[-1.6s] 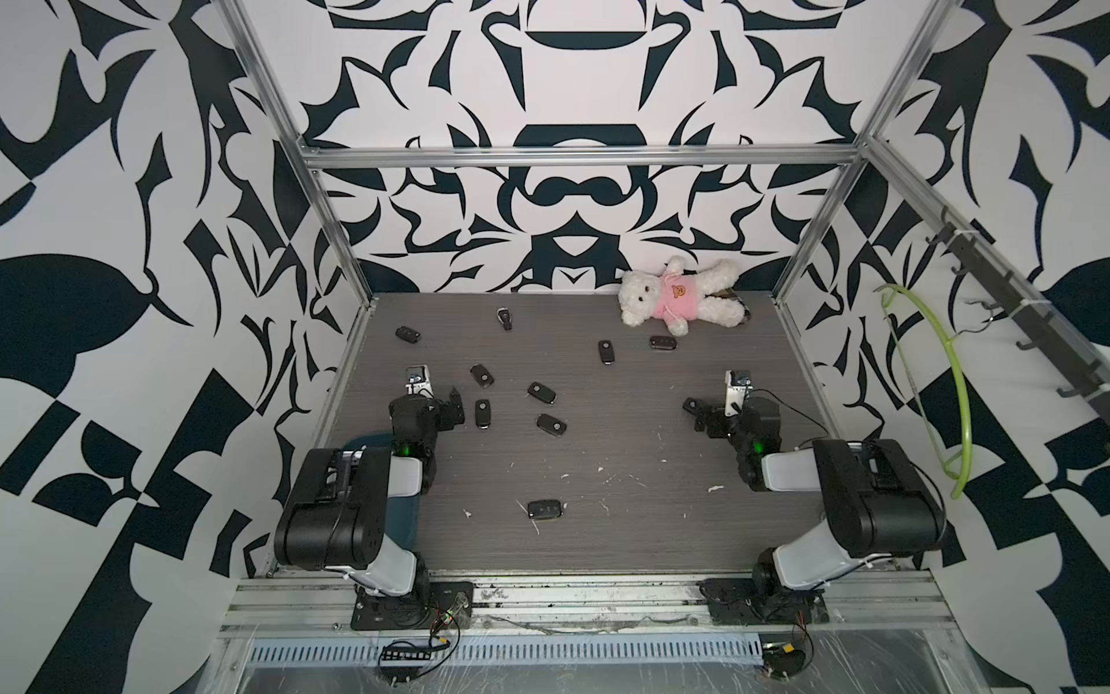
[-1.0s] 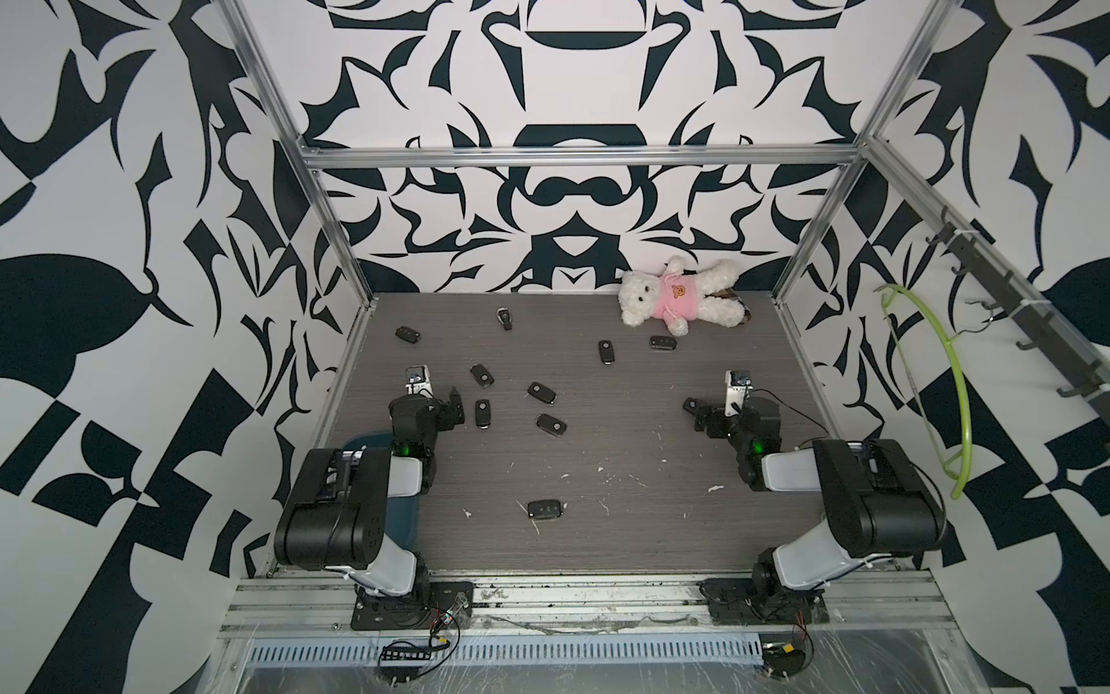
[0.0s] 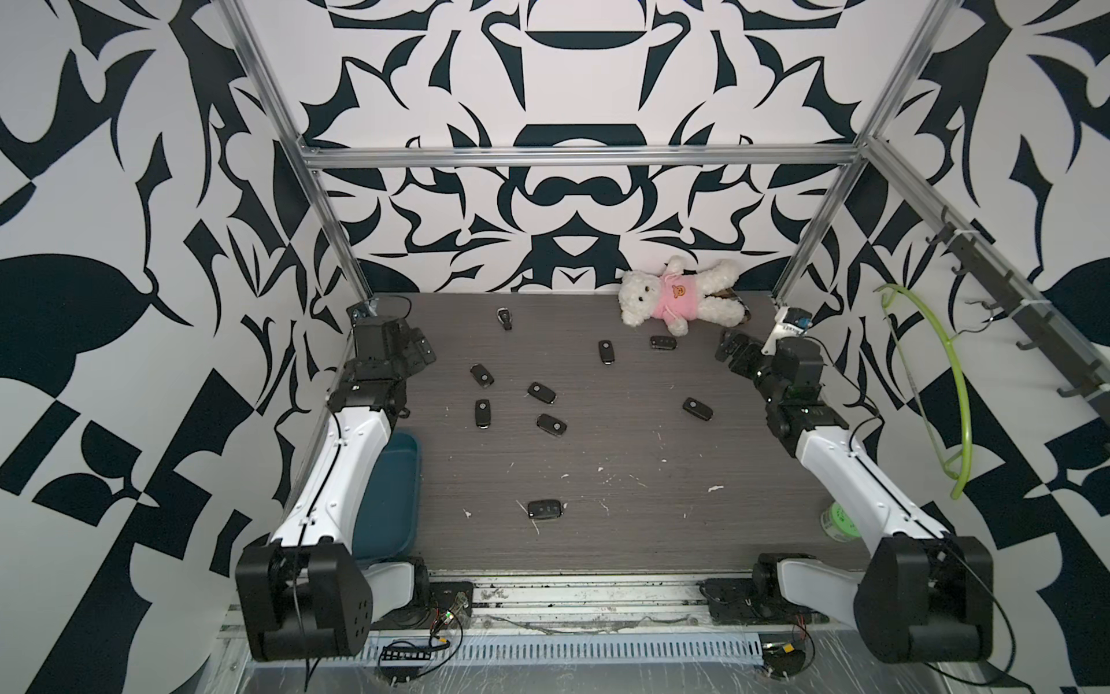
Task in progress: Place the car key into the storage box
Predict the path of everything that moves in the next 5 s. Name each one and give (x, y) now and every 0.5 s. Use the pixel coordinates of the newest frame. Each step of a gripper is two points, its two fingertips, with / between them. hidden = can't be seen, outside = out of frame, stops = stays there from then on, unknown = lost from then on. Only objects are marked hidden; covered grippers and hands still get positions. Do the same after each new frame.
teal storage box: (382, 496) (382, 496) (383, 496) (399, 495) (408, 491) (452, 468) (502, 446) (570, 426) (595, 432) stops
robot's left gripper: (373, 361)/(418, 338) (374, 431)/(416, 399) (411, 484)/(445, 450) (438, 464)/(471, 439) (442, 472)/(455, 465) (460, 454)/(463, 452) (546, 420)/(549, 420) (608, 409)/(611, 409) (632, 421)/(635, 421) (618, 423)/(623, 423) (613, 416)/(638, 415)
robot's right gripper: (725, 328)/(763, 345) (677, 341)/(712, 354) (622, 353)/(657, 355) (613, 362)/(648, 363) (612, 363)/(647, 364) (623, 367)/(659, 368) (654, 399)/(692, 399) (683, 419)/(725, 424) (701, 427)/(745, 436) (698, 431)/(741, 440) (691, 430)/(736, 440)

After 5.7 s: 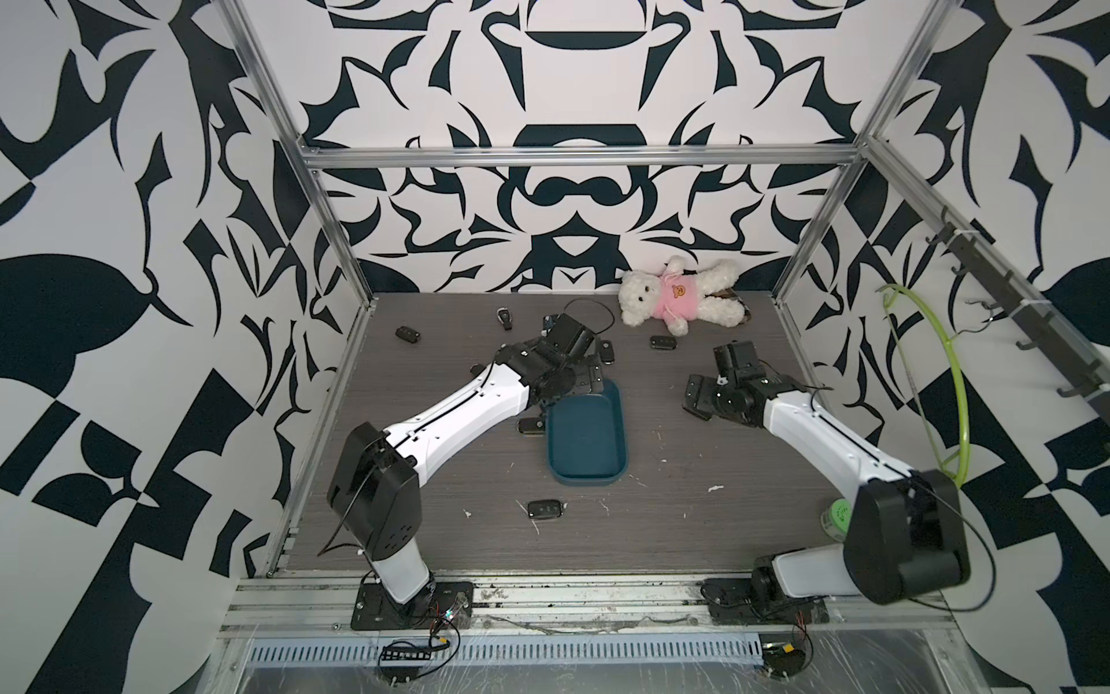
black car key: (697, 409) (697, 410) (696, 411) (694, 411) (691, 410) (670, 409) (638, 408) (606, 408) stops
robot's left gripper: (552, 385)/(597, 377) (546, 376)/(592, 370) (544, 378)/(590, 372) (545, 379)/(591, 373) (545, 378)/(590, 371) (541, 381)/(586, 374) (524, 380)/(570, 372) (503, 391)/(550, 381) (494, 393)/(541, 382) stops
robot's right gripper: (688, 391)/(729, 405) (667, 383)/(701, 396) (668, 397)/(701, 407) (673, 406)/(699, 411) (678, 406)/(691, 409) (674, 397)/(687, 400) (625, 383)/(638, 384) (588, 401)/(602, 401) stops

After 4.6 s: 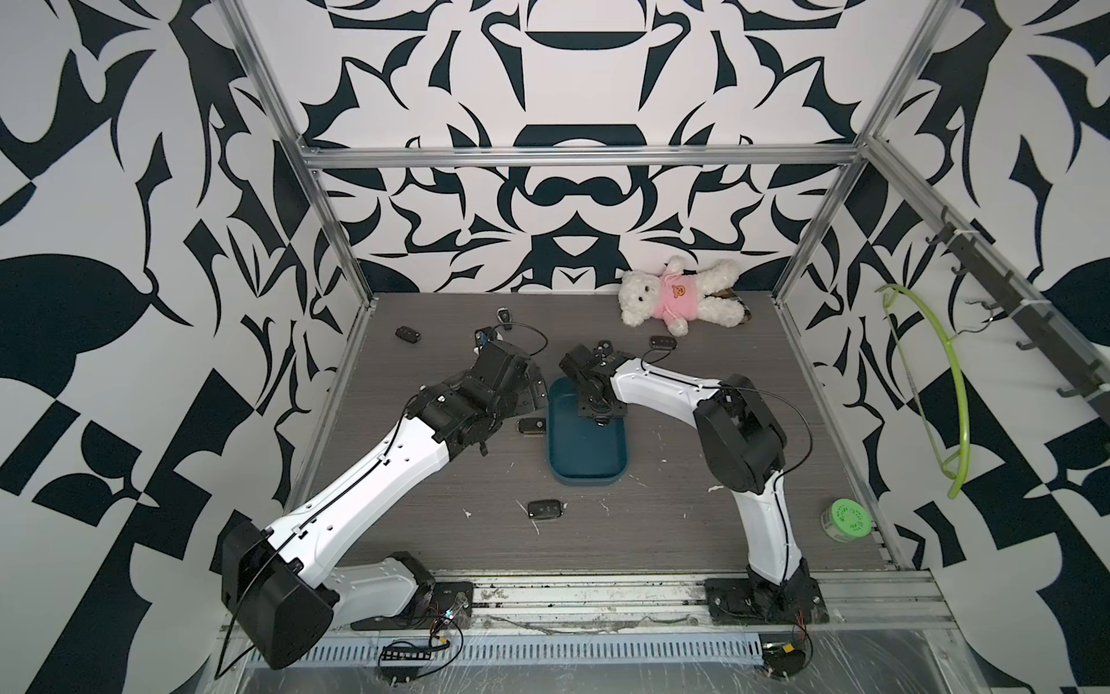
robot's left gripper: (494, 394)/(541, 382) (490, 396)/(537, 385) (479, 424)/(528, 416) (514, 476)/(557, 483) (517, 507)/(556, 525) (515, 500)/(553, 515) (524, 503)/(550, 511) (526, 506)/(542, 510) (519, 478)/(537, 480) (549, 421)/(566, 421) (572, 403)/(588, 403)
robot's right gripper: (588, 407)/(606, 408) (584, 395)/(609, 396) (581, 382)/(623, 386) (601, 376)/(645, 383) (614, 383)/(659, 390) (614, 384)/(659, 390) (610, 385)/(655, 392) (607, 383)/(651, 389) (605, 380)/(649, 386) (617, 385)/(660, 390) (627, 396)/(668, 399)

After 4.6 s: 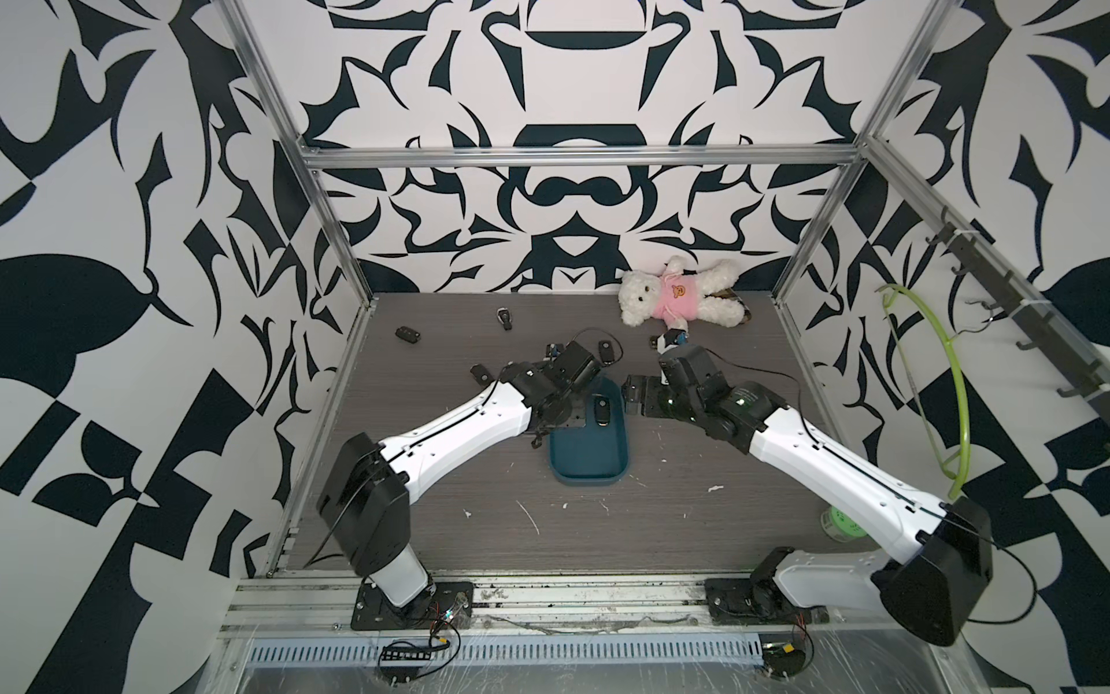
robot's left gripper: (556, 414)/(572, 413) (574, 402)/(589, 402) (577, 410)/(591, 410) (578, 411)/(592, 410) (574, 411)/(597, 410) (551, 390)/(594, 385) (503, 408)/(543, 389) (517, 404)/(528, 399) (520, 416)/(530, 412) (512, 428)/(533, 421) (518, 426)/(548, 426)
robot's right gripper: (620, 387)/(663, 392) (631, 395)/(672, 399) (643, 388)/(683, 394) (643, 389)/(684, 395) (642, 390)/(682, 395) (628, 397)/(666, 401) (591, 394)/(629, 392) stops

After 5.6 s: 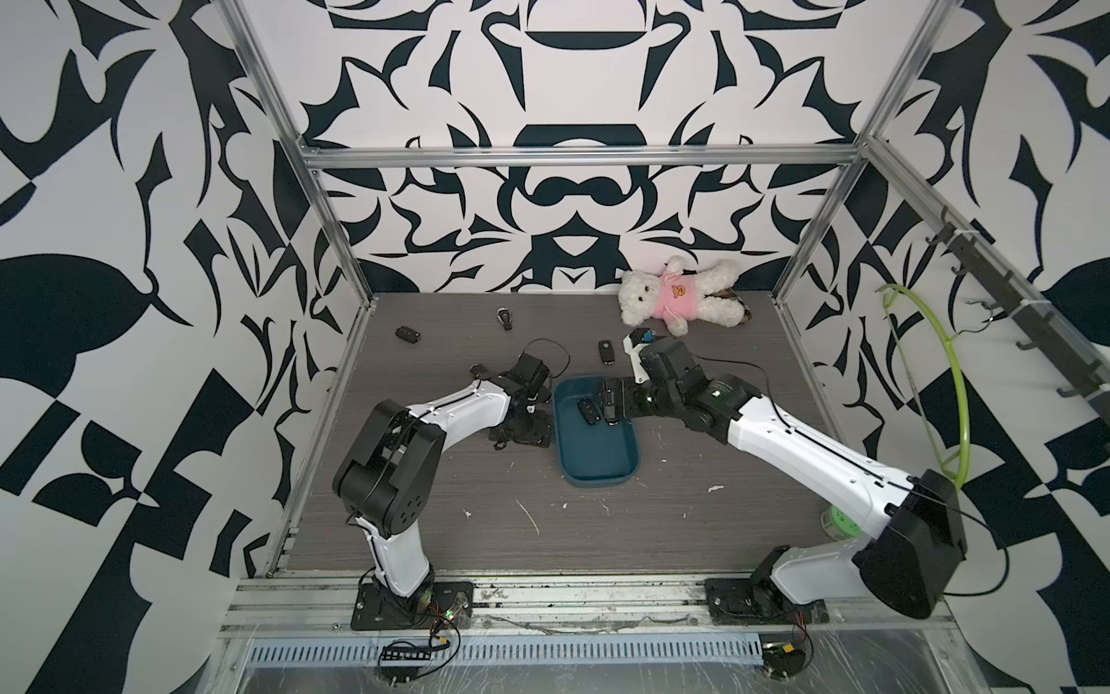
black car key: (532, 434) (532, 434) (529, 434) (527, 432) (527, 431) (527, 418) (548, 405) (577, 409) stops
robot's left gripper: (511, 435)/(545, 440) (511, 436)/(546, 442) (515, 430)/(543, 435) (524, 429)/(539, 431) (524, 429)/(539, 430) (517, 420)/(534, 421) (545, 395)/(561, 394) (573, 409)/(590, 407) (569, 417)/(585, 415) stops
robot's right gripper: (592, 392)/(632, 390) (592, 393)/(632, 391) (592, 393)/(632, 391) (592, 393)/(632, 392) (594, 393)/(634, 392) (599, 392)/(640, 392) (611, 392)/(653, 392) (630, 390)/(673, 392) (633, 393)/(674, 395) (634, 399)/(671, 402) (633, 400)/(670, 403)

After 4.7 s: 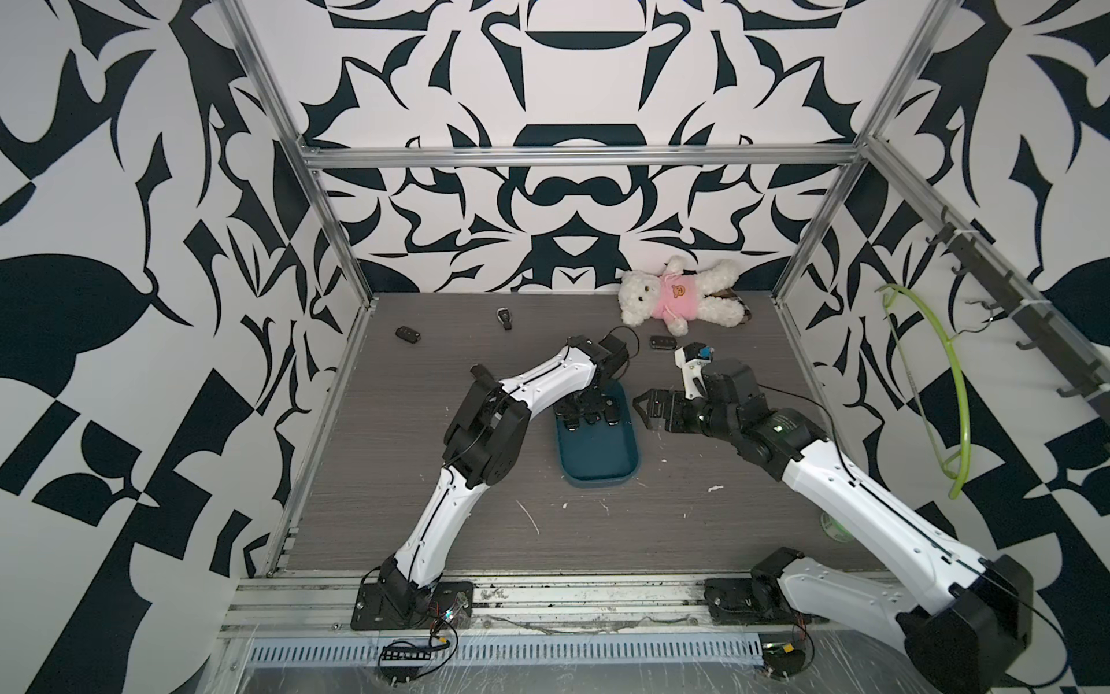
black car key: hidden hidden hidden hidden (482, 413) (482, 413) (482, 413) (482, 413) (483, 415) (487, 415) (511, 405)
robot's left gripper: (562, 416)/(577, 414) (567, 411)/(581, 411) (569, 411)/(585, 410) (568, 406)/(589, 405) (535, 387)/(579, 382) (472, 406)/(515, 393) (465, 411)/(496, 402) (472, 416)/(493, 410) (477, 414)/(493, 410) (478, 417)/(493, 413) (502, 400)/(518, 396)
robot's right gripper: (633, 400)/(670, 402) (633, 400)/(670, 403) (633, 400)/(670, 403) (633, 401)/(669, 403) (617, 403)/(652, 405) (581, 400)/(615, 398) (570, 400)/(604, 397) (569, 399)/(604, 397) (576, 395)/(613, 394) (586, 399)/(623, 399) (606, 409)/(643, 408)

